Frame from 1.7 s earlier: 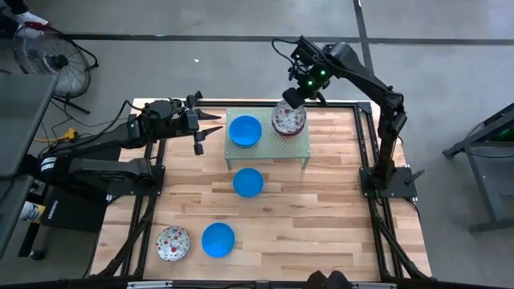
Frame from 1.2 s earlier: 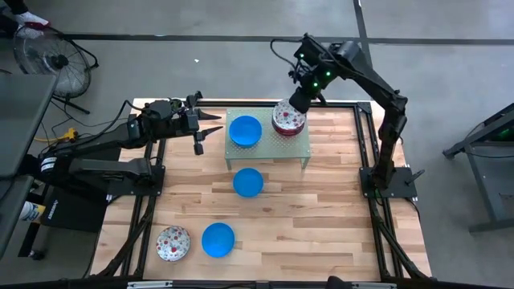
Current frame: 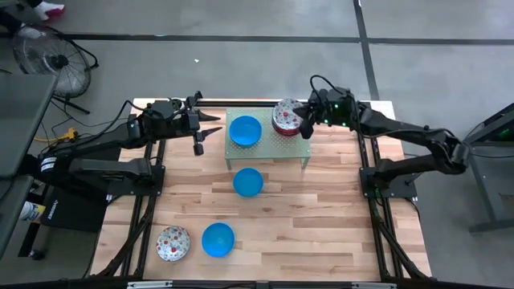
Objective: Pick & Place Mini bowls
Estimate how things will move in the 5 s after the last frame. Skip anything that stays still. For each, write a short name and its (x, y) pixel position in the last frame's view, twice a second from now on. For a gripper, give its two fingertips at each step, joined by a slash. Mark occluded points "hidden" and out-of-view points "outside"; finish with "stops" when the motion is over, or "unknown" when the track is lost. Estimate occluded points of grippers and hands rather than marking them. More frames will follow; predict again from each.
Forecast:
blue mini bowl: (248, 182) (248, 182) (248, 182) (248, 182) (248, 182) (248, 182) (248, 182) (248, 182) (247, 182) (248, 178) (252, 171)
robot's left gripper: (220, 118)/(222, 126) (220, 118)/(222, 126) (223, 128)/(223, 136) (233, 163)/(231, 171) (248, 189)/(246, 197) (250, 196)/(248, 203) (247, 192)/(247, 199) (246, 192)/(245, 199) (245, 195)/(245, 196) (245, 201)/(245, 201) (248, 203)/(248, 203)
robot's right gripper: (292, 109)/(292, 109) (292, 112)/(292, 112) (300, 104)/(300, 104) (310, 121)/(310, 121) (328, 144)/(328, 144) (333, 150)/(333, 150) (334, 153)/(334, 153) stops

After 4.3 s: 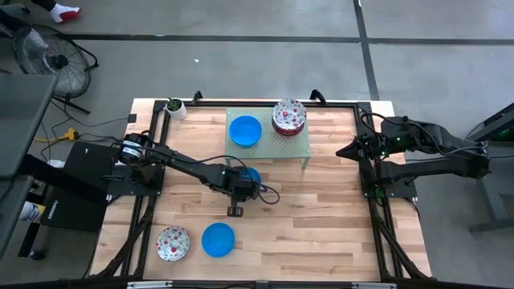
blue mini bowl: (246, 181) (250, 174) (255, 166) (245, 124) (247, 126) stops
robot's left gripper: (245, 196)/(245, 196) (247, 205)/(247, 205) (252, 185)/(252, 185) (245, 141)/(245, 141) (249, 141)/(249, 141) (253, 144)/(253, 144) (253, 141)/(254, 146) (256, 128)/(257, 136) (251, 138)/(252, 147) (247, 175)/(249, 184) (227, 209)/(229, 219)
robot's right gripper: (335, 154)/(335, 154) (335, 154)/(335, 154) (336, 155)/(336, 155) (336, 155)/(336, 155) (336, 155)/(336, 155) (336, 155)/(336, 155) (336, 156)/(336, 156) (337, 157)/(337, 157) (348, 151)/(348, 151) stops

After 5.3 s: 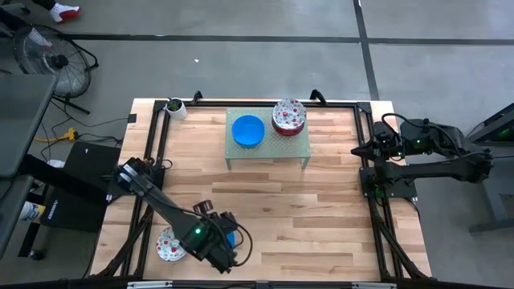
blue mini bowl: (218, 239) (218, 239) (218, 239) (218, 239) (214, 242) (224, 223) (233, 185) (237, 152) (244, 134) (247, 124) (247, 126)
robot's left gripper: (218, 221)/(221, 230) (214, 223)/(218, 231) (207, 225)/(210, 233) (207, 225)/(210, 232) (208, 229)/(208, 229) (219, 210)/(219, 210) (221, 172)/(221, 172) (227, 130)/(227, 130) (239, 112)/(239, 112) (234, 115)/(234, 115) (235, 117)/(235, 117)

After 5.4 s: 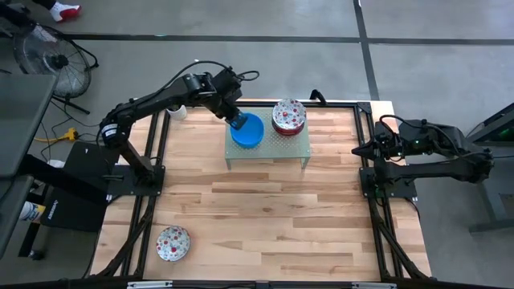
red floral-patterned bowl: (173, 243) (173, 243) (173, 243) (173, 243) (173, 243) (173, 243) (173, 243) (176, 241) (195, 232) (225, 219) (260, 186)
robot's left gripper: (235, 116)/(238, 118) (230, 108)/(234, 114) (216, 134)/(219, 141) (204, 172)/(207, 179) (187, 212)/(190, 219) (174, 222)/(175, 230) (167, 224)/(168, 232) (168, 229)/(168, 234) (181, 228)/(181, 228) (221, 207)/(221, 207) (255, 178)/(255, 178)
robot's right gripper: (351, 152)/(351, 152) (351, 153)/(351, 153) (351, 153)/(351, 153) (351, 151)/(351, 151) (351, 149)/(351, 149) (351, 148)/(351, 148) (351, 148)/(351, 148) (351, 148)/(351, 148) (351, 148)/(351, 148) (338, 159)/(338, 159) (322, 161)/(322, 161)

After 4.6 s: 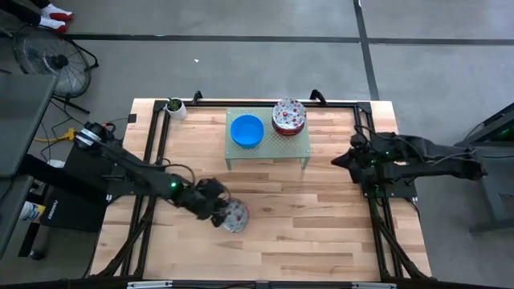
red floral-patterned bowl: (233, 215) (267, 178) (276, 153) (279, 130) (282, 112) (284, 108) (290, 115) stops
robot's left gripper: (228, 204)/(228, 204) (259, 167)/(259, 167) (259, 122)/(259, 122) (265, 99)/(265, 99) (271, 97)/(271, 97) (274, 99)/(274, 99) (284, 114)/(284, 114) (285, 116)/(285, 116) (284, 114)/(284, 117) (276, 101)/(277, 113) (253, 83)/(256, 96)
robot's right gripper: (332, 162)/(332, 162) (319, 159)/(319, 159) (310, 153)/(310, 151) (296, 132)/(304, 120) (287, 116)/(297, 105) (291, 110)/(297, 103) (297, 105)/(298, 104) (298, 105)/(299, 104) (296, 105)/(297, 105) stops

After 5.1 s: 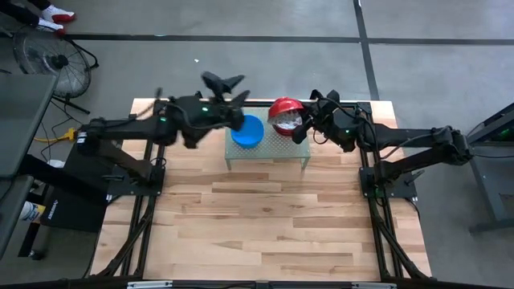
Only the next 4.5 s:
red floral-patterned bowl: (286, 113) (295, 106) (304, 100) (298, 103) (293, 107) (293, 107) (292, 109) (290, 112) stops
robot's left gripper: (244, 77)/(249, 90) (201, 76)/(208, 92) (189, 96)/(196, 111) (176, 110)/(184, 123) (178, 119)/(185, 131) (189, 131)/(193, 143) (198, 140)/(201, 151) stops
robot's right gripper: (294, 102)/(294, 101) (300, 89)/(300, 89) (308, 94)/(308, 93) (302, 101)/(302, 101) (298, 106)/(299, 106) (300, 104)/(300, 104) (301, 105)/(301, 105) (298, 110)/(299, 110) stops

